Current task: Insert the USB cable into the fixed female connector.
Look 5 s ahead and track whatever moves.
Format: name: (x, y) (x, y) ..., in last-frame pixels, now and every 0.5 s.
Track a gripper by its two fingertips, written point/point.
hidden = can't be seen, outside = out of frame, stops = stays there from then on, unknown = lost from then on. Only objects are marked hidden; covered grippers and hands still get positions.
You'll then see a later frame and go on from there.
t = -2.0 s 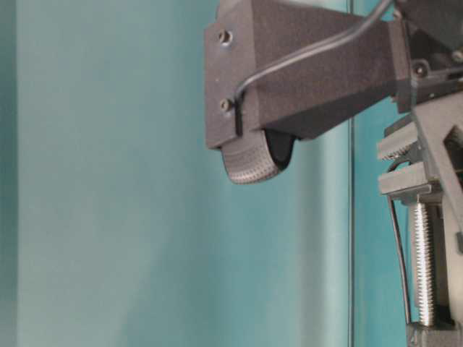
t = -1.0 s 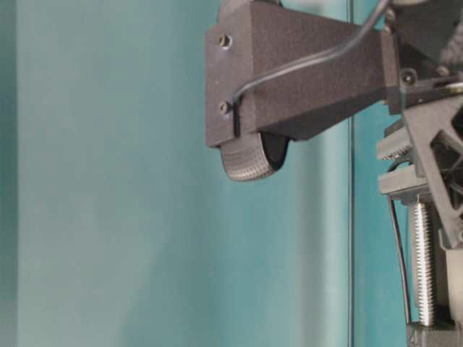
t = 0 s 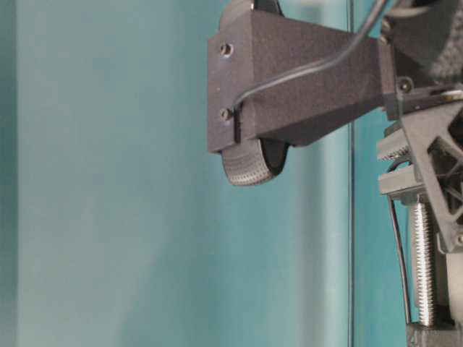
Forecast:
right gripper: outside (457, 159)/(457, 137) (457, 158)/(457, 137) (457, 158)/(457, 136) (455, 158)/(455, 136) (448, 158)/(448, 136) (443, 157)/(443, 135) stops

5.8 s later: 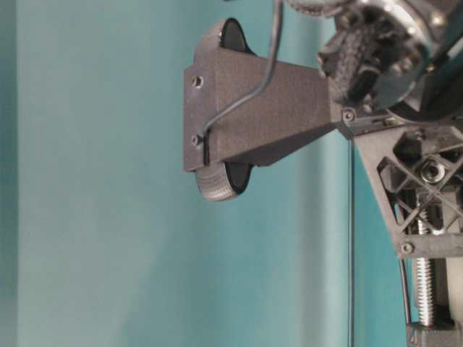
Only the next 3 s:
right gripper: (440, 158)/(440, 136) (448, 166)/(448, 129) (455, 173)/(455, 112) (436, 148)/(435, 65) (430, 61)/(425, 11) outside outside

